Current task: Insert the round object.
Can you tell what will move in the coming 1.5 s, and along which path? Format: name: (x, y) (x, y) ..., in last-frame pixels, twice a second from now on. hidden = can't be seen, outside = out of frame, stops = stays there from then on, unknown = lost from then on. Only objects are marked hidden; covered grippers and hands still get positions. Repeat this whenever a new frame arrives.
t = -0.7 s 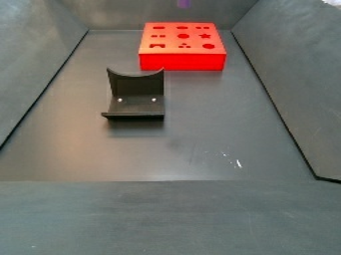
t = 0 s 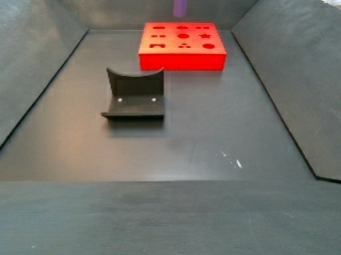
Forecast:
purple round peg: (180, 8) (181, 15) (181, 17) (182, 19)

